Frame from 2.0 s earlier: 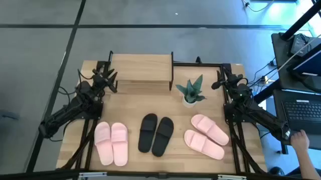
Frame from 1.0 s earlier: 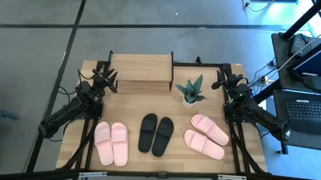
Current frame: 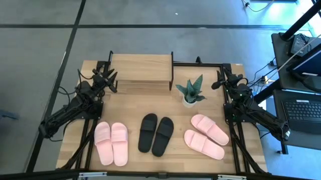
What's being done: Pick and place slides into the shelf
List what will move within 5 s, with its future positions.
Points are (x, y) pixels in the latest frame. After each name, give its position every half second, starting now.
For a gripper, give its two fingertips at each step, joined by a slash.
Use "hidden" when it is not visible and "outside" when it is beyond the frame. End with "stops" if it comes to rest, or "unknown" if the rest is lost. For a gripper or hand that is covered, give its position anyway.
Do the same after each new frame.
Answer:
robot's left gripper: (115, 70)/(117, 72) (115, 70)/(117, 72) (115, 70)/(117, 72) (115, 70)/(117, 72) (115, 70)/(117, 72) (113, 68)/(116, 71) (112, 67)/(116, 70) (117, 67)/(120, 74) (139, 77)/(141, 86) (146, 102)/(145, 110) (139, 119)/(137, 127)

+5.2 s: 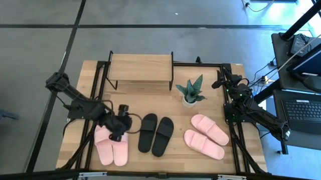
pink slide: (104, 143) (104, 143) (104, 143) (104, 143) (103, 145) (108, 141) (117, 123) (123, 109) (123, 105) (124, 102) (125, 100)
robot's left gripper: (131, 121)/(129, 129) (108, 134)/(109, 142) (101, 135)/(103, 142) (101, 134)/(103, 139) (100, 138)/(100, 138) (103, 136)/(103, 136) (126, 105)/(126, 105) (127, 99)/(127, 99) (123, 99)/(123, 99) (122, 94)/(122, 94) (125, 93)/(125, 93)

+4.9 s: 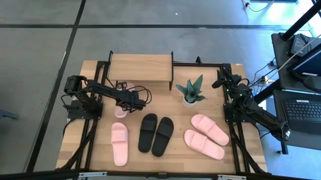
pink slide: (125, 100) (126, 100) (126, 99) (125, 99) (125, 99) (125, 99) (125, 97) (124, 94) (123, 90) (122, 86) (123, 83)
robot's left gripper: (125, 93)/(125, 93) (125, 92)/(125, 94) (123, 94)/(124, 99) (128, 109)/(130, 115) (127, 113)/(128, 118) (125, 113)/(126, 118) (126, 114)/(126, 115) (126, 108)/(126, 109) (125, 103)/(125, 104) (127, 103)/(127, 103) (129, 95)/(129, 95)

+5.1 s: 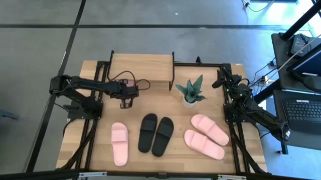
robot's left gripper: (128, 94)/(128, 94) (125, 92)/(125, 92) (123, 94)/(123, 94) (122, 95)/(122, 95) (124, 92)/(124, 92) (124, 92)/(124, 93) (122, 90)/(123, 95) (123, 94)/(123, 99) (126, 109)/(127, 115) (124, 126)/(124, 133) (120, 139)/(121, 145)

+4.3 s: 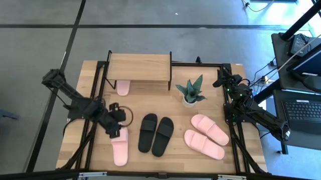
pink slide: (120, 144) (119, 142) (118, 140) (117, 139) (117, 139) (117, 139) (119, 135) (125, 127) (130, 118) (134, 108) (137, 100)
robot's left gripper: (125, 120)/(125, 126) (121, 134)/(121, 141) (117, 140)/(118, 146) (114, 135)/(116, 140) (116, 132)/(118, 138) (116, 131)/(118, 137) (117, 129)/(117, 131) (121, 122)/(121, 122) (133, 101)/(133, 101) (138, 94)/(138, 94) (139, 94)/(139, 94)

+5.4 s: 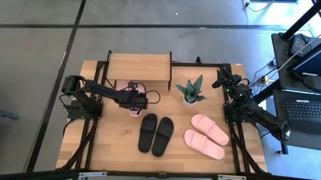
pink slide: (136, 98) (136, 98) (136, 98) (136, 98) (135, 98) (135, 98) (135, 98) (135, 98) (135, 97) (136, 90) (136, 82)
robot's left gripper: (137, 93)/(137, 93) (137, 91)/(137, 93) (137, 89)/(137, 94) (137, 98)/(138, 104) (139, 112)/(139, 118) (137, 111)/(138, 116) (137, 111)/(138, 116) (138, 112)/(138, 115) (138, 114)/(138, 114) (139, 107)/(139, 107) (137, 97)/(137, 97)

